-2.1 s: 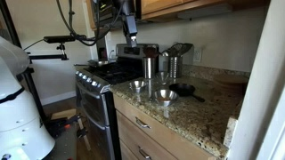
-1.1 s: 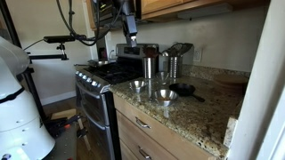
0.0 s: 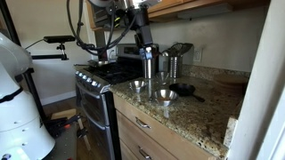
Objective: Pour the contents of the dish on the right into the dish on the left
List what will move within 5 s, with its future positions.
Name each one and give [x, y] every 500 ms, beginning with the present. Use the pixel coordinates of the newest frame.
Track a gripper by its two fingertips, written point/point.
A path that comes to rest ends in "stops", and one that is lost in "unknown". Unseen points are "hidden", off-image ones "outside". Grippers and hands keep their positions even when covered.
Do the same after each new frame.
large steel bowl: [166, 97] [166, 97] [166, 97] [166, 97] [166, 97] [166, 97] [166, 98] [168, 98] [173, 96] [175, 93] [177, 89]
gripper: [150, 59]/[144, 59] [160, 78]/[154, 74] [166, 87]/[160, 81] [170, 96]/[164, 89] [174, 103]/[168, 94] [177, 106]/[171, 97] [176, 109]/[171, 101] [175, 109]/[173, 105] [178, 104]/[177, 103] [179, 102]/[179, 102] [182, 94]/[182, 93]

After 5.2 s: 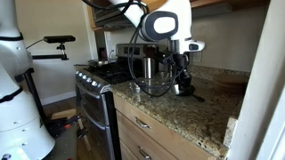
large steel bowl: [178, 88] [165, 79] [154, 74] [146, 74] [142, 74] [142, 73] [142, 72] [142, 71] stops
gripper: [182, 91]/[181, 91] [173, 81]/[172, 81] [162, 73]/[161, 73] [157, 73]/[156, 73] [153, 72]/[152, 72] [153, 70]/[152, 70] [151, 67]/[151, 68] [151, 65]/[151, 65] [149, 63]/[148, 63] stops

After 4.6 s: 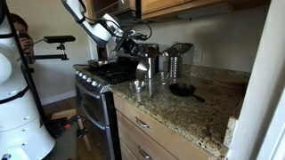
large steel bowl: [142, 69] [143, 69] [143, 69] [143, 69] [142, 69] [140, 70] [138, 69] [138, 69] [137, 71] stops
gripper: [149, 61]/[148, 61] [150, 60]/[149, 61] [151, 60]/[150, 61] [150, 60]/[150, 61] [149, 60]/[148, 61] [147, 60]/[146, 61] [144, 61]/[144, 61] [143, 58]/[142, 59] [141, 62]/[141, 63] [141, 62]/[140, 63] [139, 60]/[138, 61]

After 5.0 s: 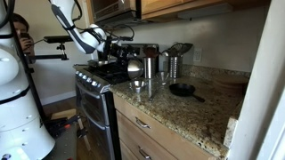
large steel bowl: [135, 69] [135, 68] [135, 68] [139, 67] [151, 66] [155, 71] [157, 78] [161, 82] [163, 85] [162, 91] [163, 97]
gripper: [139, 60]/[138, 61] [138, 58]/[138, 59] [138, 57]/[138, 58] [139, 58]/[139, 59] [157, 55]/[157, 56] [160, 61]/[160, 62] [161, 74]/[161, 75] [167, 81]/[166, 81] [166, 86]/[166, 86] [166, 94]/[165, 94] [167, 100]/[167, 100]

